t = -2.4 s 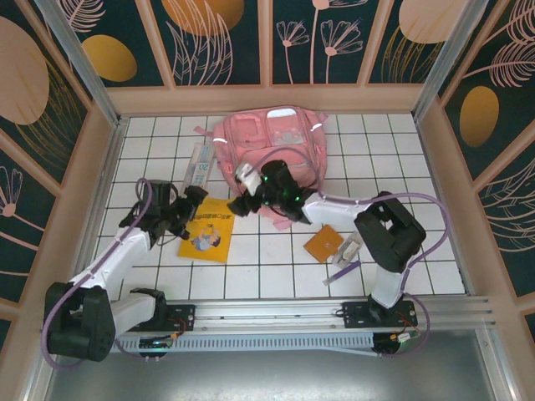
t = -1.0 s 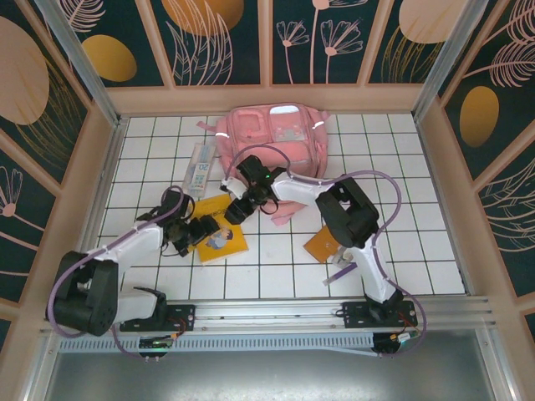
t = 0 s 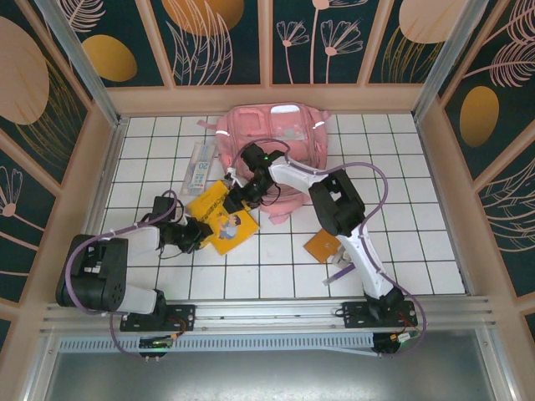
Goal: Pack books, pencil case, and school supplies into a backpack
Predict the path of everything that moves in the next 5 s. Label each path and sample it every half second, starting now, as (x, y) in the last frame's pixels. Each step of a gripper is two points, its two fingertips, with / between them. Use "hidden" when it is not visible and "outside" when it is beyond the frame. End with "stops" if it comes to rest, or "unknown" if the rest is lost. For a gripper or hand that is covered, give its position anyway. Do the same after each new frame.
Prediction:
yellow book: (222, 217) (231, 200) (332, 136) (353, 138) (354, 152) (303, 169) (290, 156) (283, 142) hidden hidden (282, 149)
pink backpack: (272, 157) (272, 157) (272, 157) (272, 154) (273, 151) (277, 153) (282, 161) (287, 163) (289, 161) (292, 162) (290, 167)
left gripper: (212, 231)/(203, 245) (215, 208)/(212, 217) (250, 184)/(246, 188) (263, 171)/(259, 176) (272, 158)/(268, 163) (274, 120)/(271, 125) (281, 125)/(279, 132) (284, 126)/(283, 132) stops
right gripper: (224, 205)/(229, 212) (237, 192)/(241, 198) (329, 145)/(332, 151) (347, 148)/(350, 154) (349, 160)/(352, 166) (311, 173)/(313, 179) (296, 157)/(298, 164) (290, 150)/(293, 156) (288, 152)/(291, 158) (289, 154)/(291, 160) (286, 162)/(288, 168)

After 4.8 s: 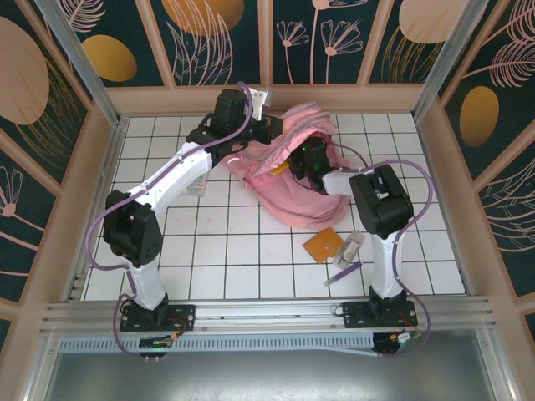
pink backpack: (291, 165) (290, 167) (288, 165) (287, 165) (287, 169) (286, 170) (286, 167) (270, 166) stops
left gripper: (284, 124)/(283, 130) (285, 124)/(284, 130) (284, 125)/(283, 130) (285, 128)/(284, 134) (285, 138)/(284, 145) (267, 146)/(264, 153) (258, 174)/(254, 181) (254, 198)/(251, 206) (254, 212)/(252, 220) (253, 207)/(252, 213) (253, 202)/(252, 208)
right gripper: (286, 160)/(288, 167) (286, 161)/(289, 167) (285, 160)/(288, 166) (291, 165)/(295, 175) (328, 159)/(334, 179) (310, 171)/(313, 182) (304, 172)/(306, 179) (296, 148)/(298, 155) (309, 154)/(303, 165) (289, 193)/(283, 207) (277, 207)/(272, 219)

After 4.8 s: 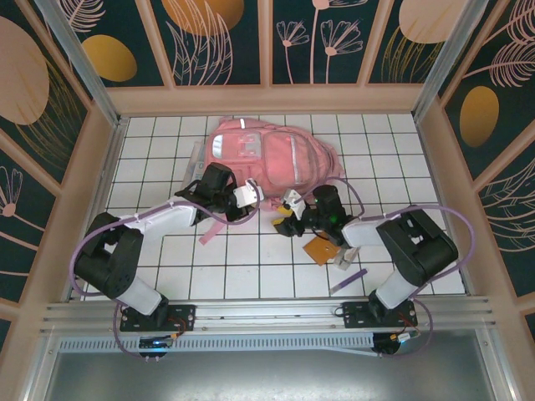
pink backpack: (269, 164) (269, 163) (270, 163) (269, 163) (263, 162) (259, 165) (251, 172) (242, 178) (234, 184) (220, 191) (217, 195)
left gripper: (253, 203)/(252, 209) (253, 201)/(252, 207) (253, 202)/(253, 207) (250, 202)/(249, 208) (239, 200)/(237, 206) (240, 179)/(247, 208) (237, 189)/(244, 219) (233, 198)/(240, 229) (230, 208)/(236, 240) (245, 208)/(251, 231) (244, 214)/(248, 232)
right gripper: (278, 208)/(272, 222) (276, 205)/(272, 214) (277, 203)/(273, 209) (288, 202)/(284, 206) (316, 195)/(311, 197) (295, 206)/(291, 210) (296, 202)/(292, 206) (298, 198)/(294, 202) (299, 195)/(295, 199) (274, 211)/(270, 217) (287, 200)/(282, 206)

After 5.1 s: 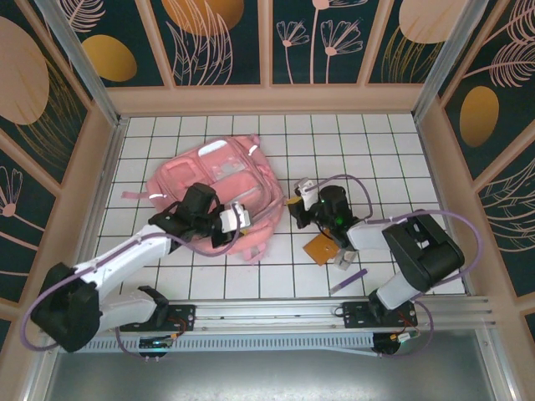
pink backpack: (217, 196) (214, 209) (213, 215) (214, 215) (214, 216) (214, 214) (214, 211) (215, 211) (217, 212) (219, 215) (220, 216)
left gripper: (242, 215)/(247, 233) (250, 227)/(254, 238) (252, 227)/(255, 234) (245, 222)/(251, 243) (237, 226)/(240, 248) (234, 230)/(234, 241) (225, 226)/(225, 233) (220, 227)/(221, 233) stops
right gripper: (291, 196)/(286, 202) (275, 211)/(270, 217) (270, 218)/(266, 224) (279, 201)/(275, 207) (294, 184)/(285, 194) (282, 188)/(277, 195) (272, 197)/(270, 204) (273, 197)/(271, 203) (273, 189)/(272, 199) (270, 183)/(271, 199) (269, 192)/(271, 203)

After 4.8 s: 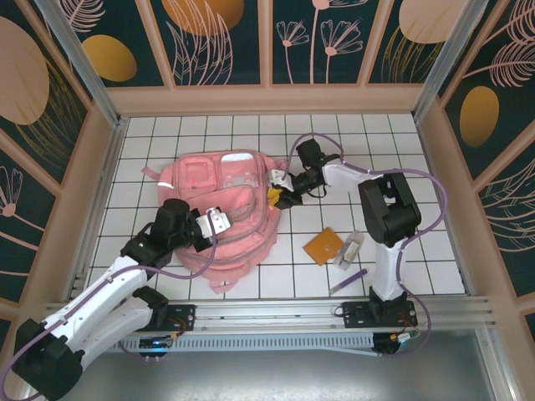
pink backpack: (220, 216) (220, 216) (220, 217) (221, 217) (228, 212) (245, 202) (254, 197) (256, 197) (257, 197) (257, 197) (261, 195)
left gripper: (220, 231)/(221, 236) (220, 231)/(221, 237) (220, 232)/(221, 238) (221, 232)/(222, 238) (227, 220)/(228, 226) (238, 207)/(239, 212) (245, 200)/(246, 205) (249, 199)/(249, 203) (252, 197)/(252, 201) (254, 196)/(254, 200) (260, 197)/(260, 201)
right gripper: (269, 190)/(271, 202) (270, 195)/(271, 205) (271, 199)/(270, 208) (272, 203)/(270, 211) (266, 218)/(265, 226) (264, 226)/(266, 238) (269, 225)/(270, 239) (279, 217)/(277, 233) (286, 212)/(281, 227) (280, 215)/(277, 223) (266, 217)/(263, 225)

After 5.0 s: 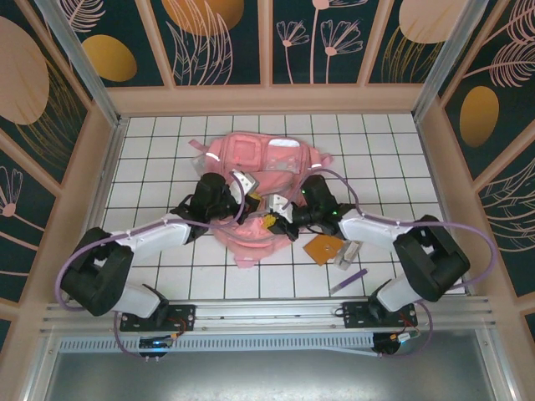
left gripper: (260, 197)/(260, 201) (265, 193)/(265, 197) (266, 195)/(266, 199) (266, 197)/(267, 203) (263, 208)/(262, 214) (257, 221)/(256, 227) (257, 230)/(256, 235) (258, 233)/(257, 239) (259, 231)/(258, 237) (258, 229)/(256, 235) (258, 225)/(256, 231)
right gripper: (266, 217)/(263, 225) (270, 204)/(265, 219) (297, 161)/(287, 190) (287, 179)/(288, 208) (281, 191)/(283, 211) (278, 199)/(278, 206) (276, 197)/(276, 205) stops

